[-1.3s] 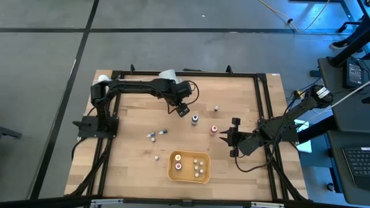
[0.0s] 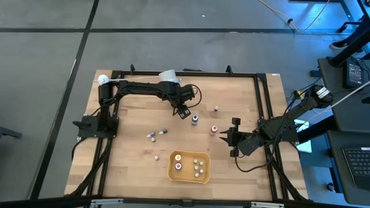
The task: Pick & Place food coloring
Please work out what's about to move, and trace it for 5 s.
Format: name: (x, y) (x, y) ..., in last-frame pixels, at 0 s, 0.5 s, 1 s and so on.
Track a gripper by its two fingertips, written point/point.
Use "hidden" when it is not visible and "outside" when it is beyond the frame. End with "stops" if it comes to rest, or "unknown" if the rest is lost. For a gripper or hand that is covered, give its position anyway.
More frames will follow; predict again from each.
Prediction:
large purple food coloring bottle: hidden hidden hidden (182, 153) (180, 169) hidden hidden hidden hidden hidden (175, 172)
robot's left gripper: (180, 105)/(183, 110) (180, 106)/(183, 110) (177, 112)/(180, 116) (181, 148)/(182, 153) (177, 167)/(177, 174) (176, 172)/(176, 179) (175, 170)/(176, 177) (175, 170)/(176, 177) (175, 171)/(175, 179) (175, 165)/(175, 174) (172, 141)/(173, 148)

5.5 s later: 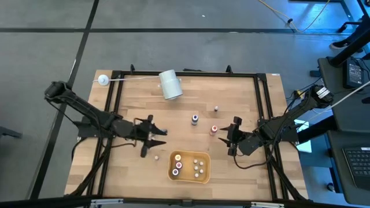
large red food coloring bottle: (213, 131) (213, 131) (213, 131) (212, 131) (206, 137) (197, 150) (189, 157) (185, 160) stops
robot's right gripper: (218, 138)/(220, 130) (214, 134)/(216, 126) (213, 134)/(215, 125) (212, 133)/(213, 128) (204, 135)/(205, 129) (194, 163)/(193, 156) (186, 167)/(185, 161) (184, 163)/(184, 157) (185, 162)/(185, 154) (186, 161)/(186, 153) (206, 147)/(206, 138)

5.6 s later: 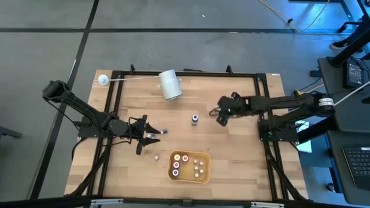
small black dropper bottle: (216, 109) hidden hidden hidden hidden hidden hidden hidden hidden hidden (183, 175)
robot's right gripper: (218, 112)/(221, 106) (216, 109)/(219, 104) (215, 111)/(218, 106) (216, 109)/(217, 107) (209, 124)/(210, 122) (204, 156)/(204, 153) (194, 172)/(193, 169) stops

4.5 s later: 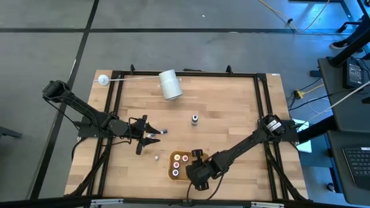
robot's left gripper: (161, 134)/(160, 141) (161, 134)/(160, 141) (161, 136)/(160, 142) (161, 136)/(160, 142) (161, 133)/(161, 140) (164, 124)/(165, 131) (166, 125)/(167, 131) (165, 128)/(166, 134) (165, 130)/(166, 136) (165, 130)/(165, 134) (171, 128)/(171, 131)
robot's right gripper: (192, 172)/(192, 169) (193, 173)/(192, 167) (201, 172)/(200, 166) (216, 158)/(215, 151) (217, 148)/(217, 142) (217, 148)/(216, 142) stops

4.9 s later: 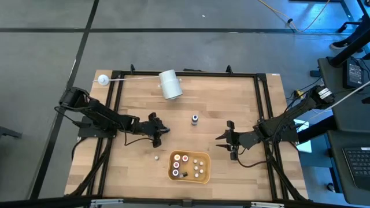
small blue dropper bottle: (165, 130) (176, 148) (188, 166) (194, 176) (192, 177) stops
robot's left gripper: (167, 130)/(168, 132) (184, 132)/(184, 135) (197, 164)/(197, 167) (194, 176)/(194, 180) (193, 177)/(192, 181) (192, 172)/(191, 177) (192, 172)/(191, 177) (193, 169)/(193, 176) (196, 155)/(195, 161) (187, 142)/(186, 147) (181, 133)/(181, 139)

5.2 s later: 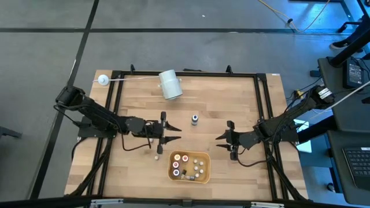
robot's left gripper: (182, 131)/(181, 137) (182, 131)/(181, 137) (182, 131)/(181, 137) (182, 131)/(181, 137) (181, 132)/(181, 138) (181, 130)/(181, 135) (163, 124)/(164, 128) (159, 127)/(161, 131) (158, 127)/(159, 131) (159, 127)/(161, 131) (153, 125)/(157, 132)

